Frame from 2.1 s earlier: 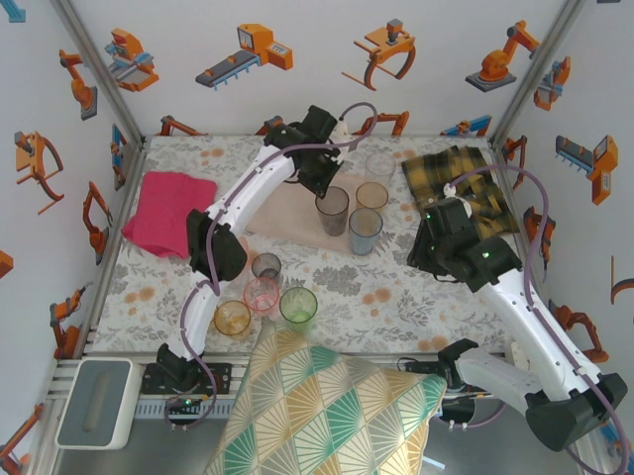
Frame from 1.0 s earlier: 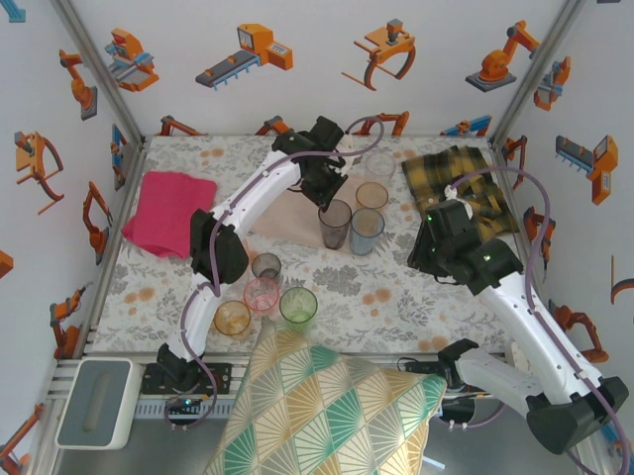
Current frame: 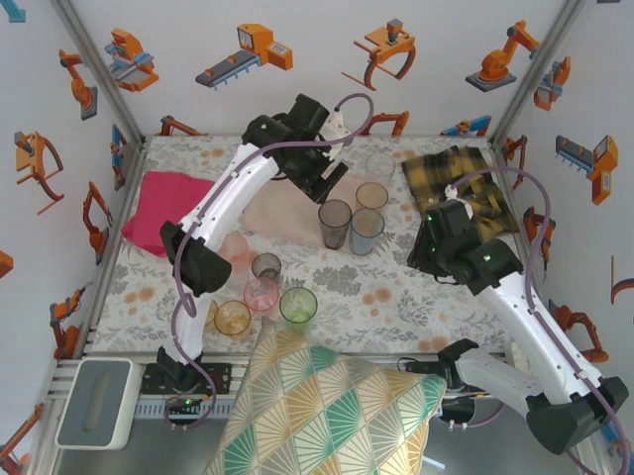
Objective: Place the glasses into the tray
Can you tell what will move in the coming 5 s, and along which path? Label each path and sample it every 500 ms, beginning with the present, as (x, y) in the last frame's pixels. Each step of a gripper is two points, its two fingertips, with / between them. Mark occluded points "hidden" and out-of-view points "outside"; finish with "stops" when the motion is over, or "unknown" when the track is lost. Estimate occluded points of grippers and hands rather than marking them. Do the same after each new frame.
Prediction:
green glass: (298, 309) (298, 309) (298, 309) (298, 309) (298, 309) (298, 309) (298, 307) (300, 301) (301, 294) (300, 272) (295, 227)
robot's left gripper: (313, 167)/(332, 185) (294, 225)/(308, 248) (297, 256)/(309, 279) (302, 264)/(312, 286) (305, 270)/(312, 287) (308, 273)/(313, 287) (309, 277)/(313, 287) (310, 280)/(311, 282) (311, 271)/(312, 273) (307, 243)/(308, 245) (297, 194)/(299, 196)

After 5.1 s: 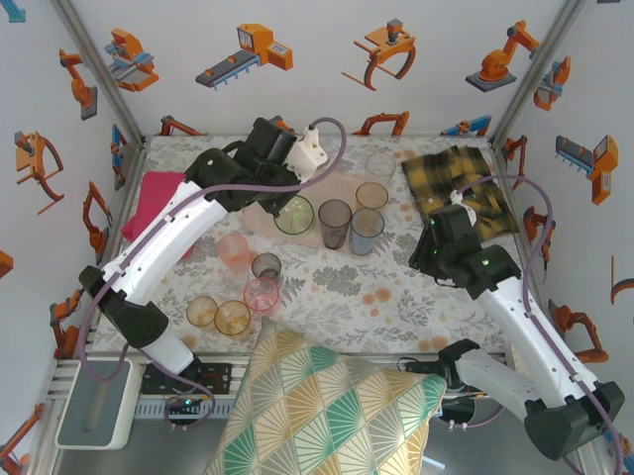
green glass: (294, 218) (288, 177) (305, 167) (318, 170) (328, 180) (336, 188) (335, 191) (338, 193) (340, 189) stops
robot's left gripper: (293, 186)/(295, 188) (280, 147)/(282, 148) (300, 139)/(302, 141) (311, 145)/(313, 146) (324, 154)/(326, 155) (332, 165)/(333, 166) stops
robot's right gripper: (419, 245)/(432, 250) (419, 245)/(432, 251) (418, 252)/(430, 257) (416, 253)/(429, 259) (414, 255)/(427, 260) stops

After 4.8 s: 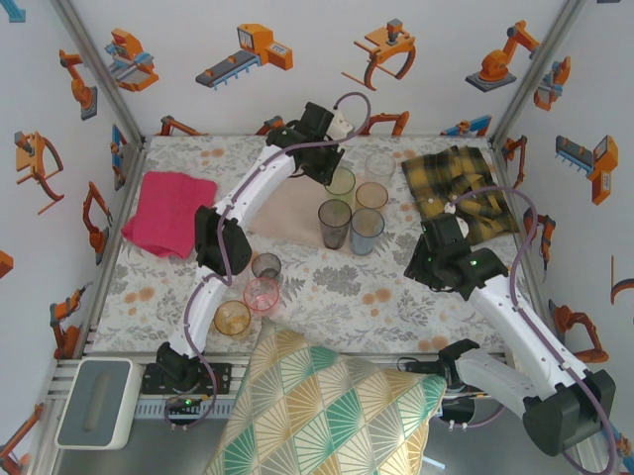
robot's left gripper: (331, 166)/(338, 169) (332, 166)/(337, 169) (332, 166)/(339, 170) (331, 164)/(342, 169) (324, 161)/(343, 170) (321, 152)/(345, 161) (320, 149)/(345, 154) (326, 155)/(349, 157) (328, 159)/(351, 159) (328, 163)/(351, 164) (320, 162)/(346, 164)

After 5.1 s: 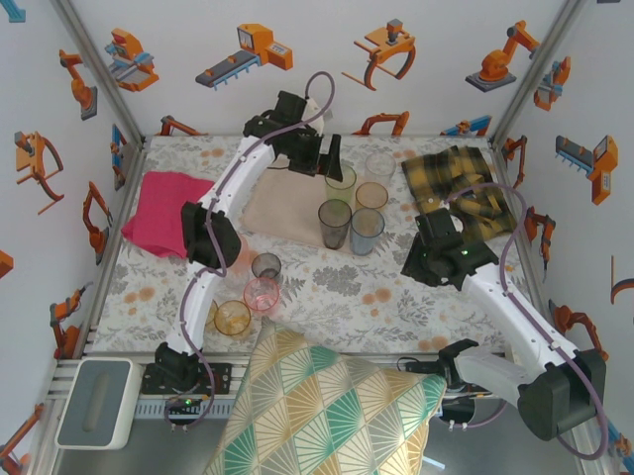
salmon pink glass: (234, 252) (234, 252) (234, 252) (234, 252) (234, 252) (234, 252) (234, 252) (235, 251) (235, 250) (231, 241) (233, 221)
robot's left gripper: (317, 159)/(344, 163) (283, 137)/(313, 148) (213, 201)/(244, 215) (205, 210)/(230, 220) (215, 217)/(231, 224) (220, 223)/(233, 228) (225, 229)/(235, 234) (227, 230)/(232, 232) (227, 228)/(230, 230) (223, 222)/(226, 223) (219, 193)/(222, 195)

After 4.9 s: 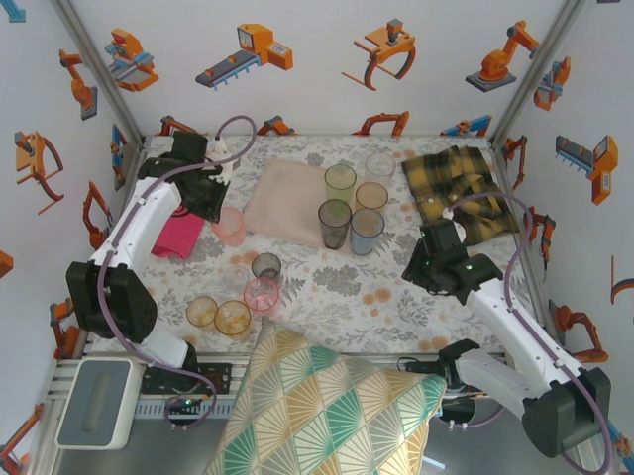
salmon pink glass: (228, 226) (254, 204) (288, 207) (301, 215) (304, 219) stops
robot's left gripper: (220, 203)/(223, 204) (248, 180)/(251, 182) (285, 183)/(288, 185) (300, 193)/(302, 194) (302, 195)/(304, 196) (301, 199)/(304, 201) (298, 199)/(305, 203) (295, 189)/(307, 197) (279, 169)/(298, 181) (243, 214)/(264, 226) (249, 230)/(264, 239)

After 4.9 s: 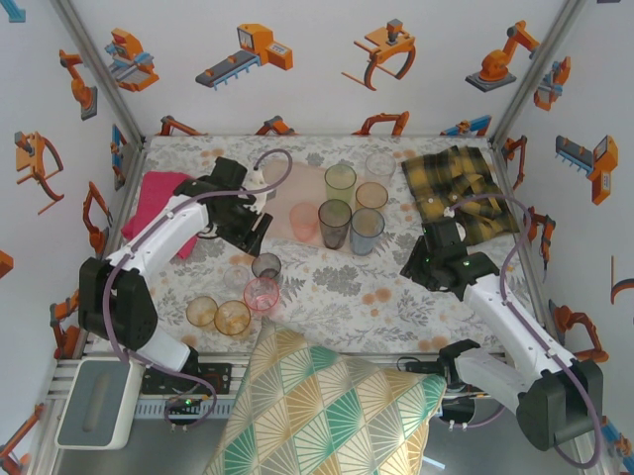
small gray glass: (266, 269) (266, 269) (266, 268) (266, 267) (263, 265) (263, 250) (257, 225) (259, 207) (263, 196) (271, 184) (287, 177)
robot's left gripper: (247, 229)/(263, 238) (257, 237)/(270, 246) (260, 244)/(270, 251) (263, 246)/(268, 249) (262, 245)/(265, 248) (259, 230)/(263, 232) (251, 203)/(255, 205) (252, 187)/(256, 189) (258, 177)/(262, 178) (264, 165)/(268, 167) (281, 159)/(286, 161)

